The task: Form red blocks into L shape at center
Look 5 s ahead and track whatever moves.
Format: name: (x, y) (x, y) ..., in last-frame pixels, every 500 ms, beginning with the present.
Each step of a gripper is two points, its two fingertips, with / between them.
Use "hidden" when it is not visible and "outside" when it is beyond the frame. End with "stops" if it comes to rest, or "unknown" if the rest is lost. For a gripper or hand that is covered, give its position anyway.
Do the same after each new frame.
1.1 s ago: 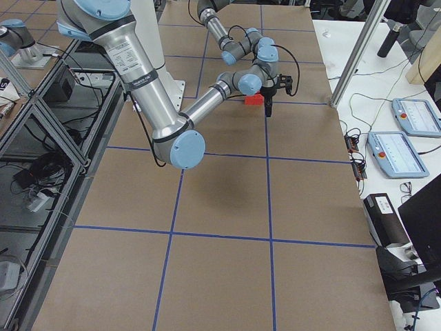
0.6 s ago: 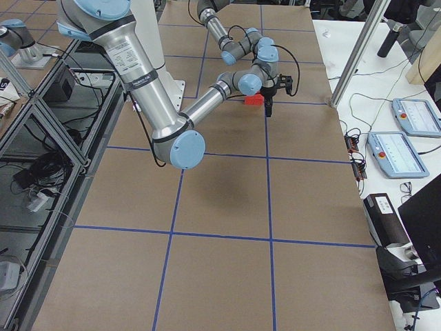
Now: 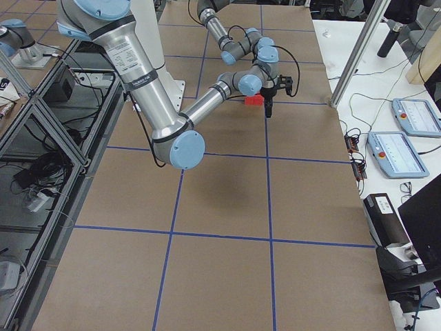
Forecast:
robot's left gripper: (248, 93)/(261, 94) (248, 92)/(262, 93) (247, 85)/(262, 87) (246, 73)/(260, 76) (254, 52)/(265, 59) (265, 31)/(270, 41) (269, 12)/(270, 21) outside/(263, 2) outside outside outside
robot's right gripper: (268, 103)/(268, 117) (268, 103)/(268, 117) (269, 102)/(269, 116) (272, 102)/(272, 116) (279, 114)/(281, 129) (286, 144)/(291, 162) (284, 178)/(290, 201) (278, 190)/(282, 214) (271, 197)/(275, 222) (257, 205)/(258, 230) (239, 214)/(238, 239)

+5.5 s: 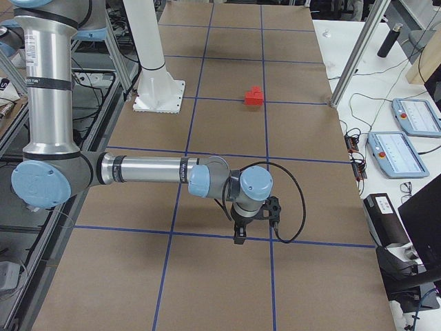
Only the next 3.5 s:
robot's right gripper: (238, 212)/(237, 237) (242, 212)/(240, 236) (246, 203)/(244, 226) (244, 198)/(242, 221) (239, 200)/(238, 224) stops

